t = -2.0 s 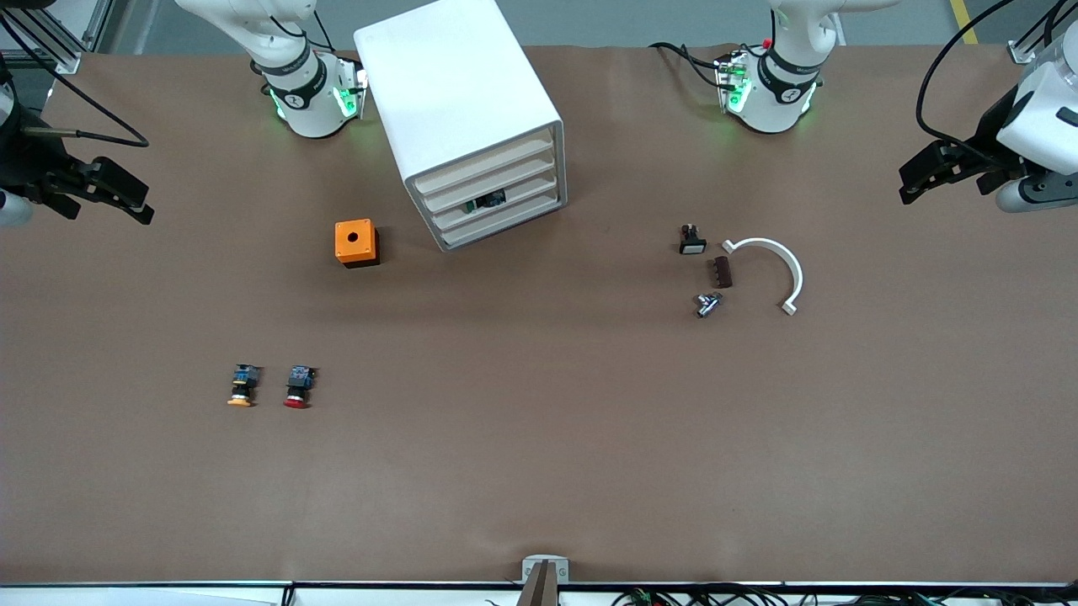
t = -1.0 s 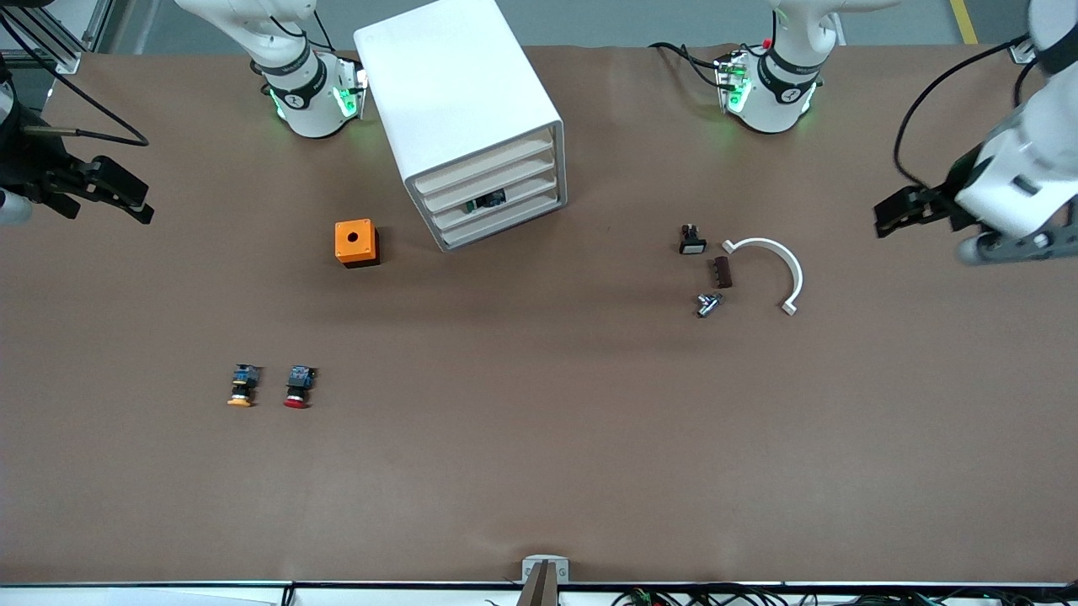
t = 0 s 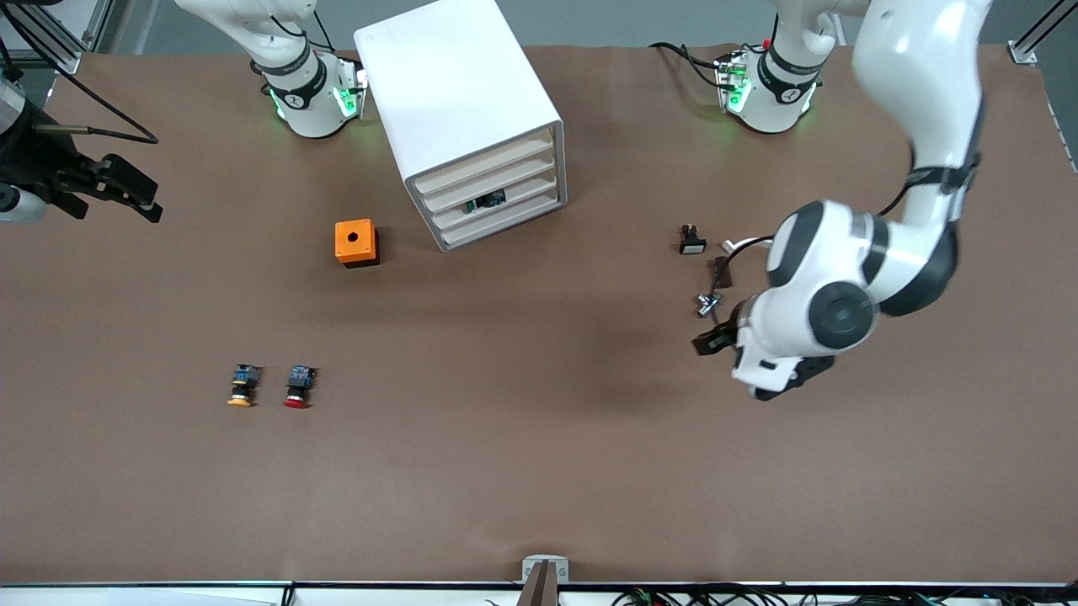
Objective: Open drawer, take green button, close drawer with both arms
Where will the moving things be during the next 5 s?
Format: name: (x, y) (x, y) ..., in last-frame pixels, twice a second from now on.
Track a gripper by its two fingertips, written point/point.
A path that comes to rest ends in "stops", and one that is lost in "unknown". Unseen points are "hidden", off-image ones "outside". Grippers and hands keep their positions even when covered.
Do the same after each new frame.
green push button: (485, 200) (485, 200) (485, 200) (485, 200) (485, 200) (485, 200) (486, 202) (490, 209) (502, 234) (514, 260) (519, 271)
white drawer: (477, 158) (477, 158) (477, 158) (477, 158) (477, 158) (477, 158) (477, 160) (480, 166) (492, 192) (505, 217) (510, 227)
robot's left gripper: (705, 338)/(750, 314) (620, 341)/(650, 304) (572, 314)/(585, 271) (542, 295)/(545, 254) (527, 237)/(528, 204) (524, 207)/(522, 183) (520, 193)/(518, 183) (527, 206)/(526, 201) (553, 252)/(553, 247) (561, 273)/(562, 255) (606, 317)/(607, 278)
robot's right gripper: (87, 213)/(155, 216) (92, 215)/(160, 215) (96, 217)/(164, 217) (101, 215)/(168, 215) (103, 211)/(169, 211) (103, 211)/(170, 211) (103, 211)/(170, 211) (112, 208)/(177, 213) (216, 211)/(272, 232) (370, 230)/(412, 262) (480, 237)/(510, 273)

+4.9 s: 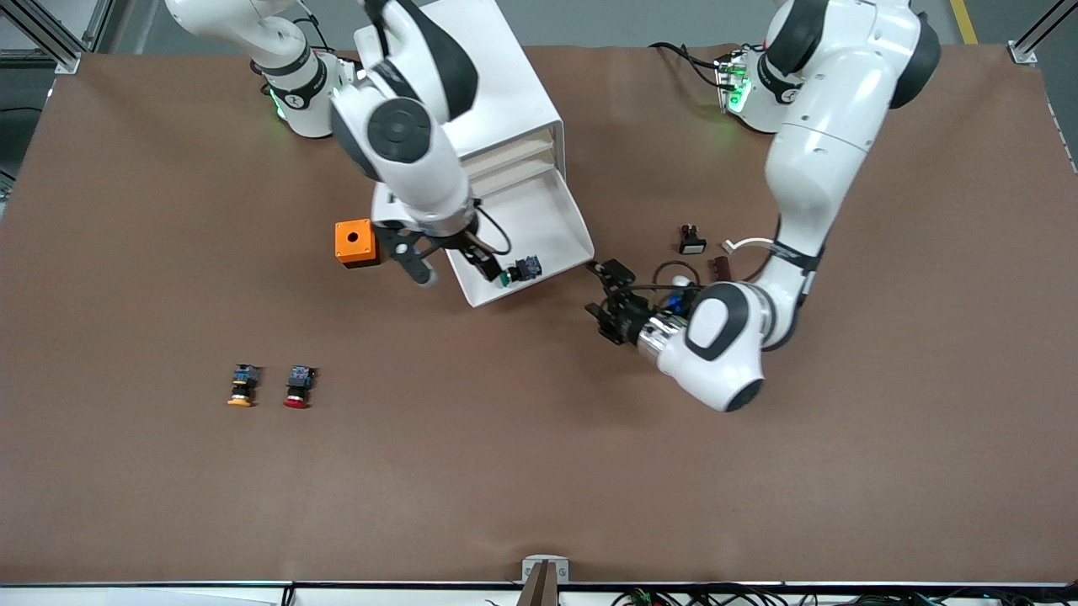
green push button: (519, 271) (519, 271) (518, 272) (499, 287) (480, 302) (428, 335) (368, 373) (340, 390) stops
white drawer: (510, 227) (510, 227) (510, 227) (510, 227) (510, 227) (510, 227) (509, 226) (500, 207) (484, 174) (478, 160) (477, 158)
robot's left gripper: (589, 304)/(589, 267) (641, 335)/(640, 292) (692, 352)/(693, 304) (698, 361)/(715, 313) (663, 381)/(689, 338) (580, 360)/(615, 328) (532, 310)/(571, 288) (512, 274)/(551, 257) (493, 241)/(531, 225) (483, 221)/(521, 204) (501, 252)/(539, 229)
robot's right gripper: (457, 237)/(490, 273) (509, 234)/(535, 270) (515, 238)/(539, 271) (520, 254)/(532, 268) (483, 283)/(499, 297) (373, 339)/(394, 346) (331, 363)/(351, 365) (331, 374)/(350, 375) (322, 377)/(347, 379) (240, 377)/(289, 382) (138, 323)/(199, 328)

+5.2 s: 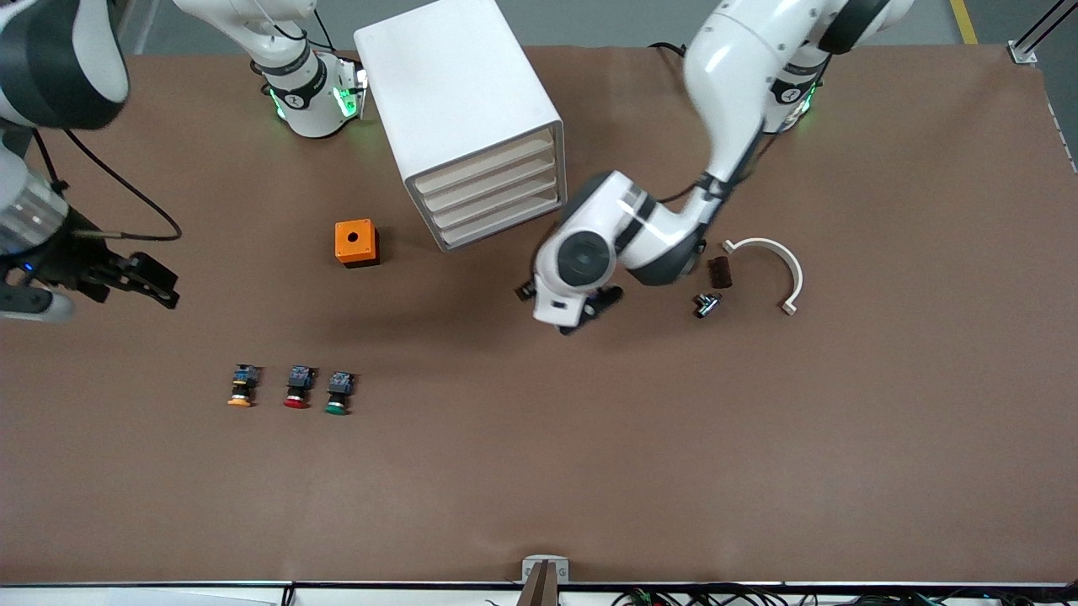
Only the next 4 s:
robot's left gripper: (529, 285)/(566, 259) (657, 338)/(701, 309) (799, 319)/(857, 296) (897, 281)/(967, 268) (919, 225)/(994, 216) (899, 202)/(971, 195) (890, 189)/(961, 182) stops
robot's right gripper: (108, 297)/(172, 303) (85, 256)/(152, 264) (89, 238)/(157, 244) (80, 236)/(147, 244) (83, 237)/(151, 244) (84, 236)/(152, 243) (86, 233)/(154, 240) stops

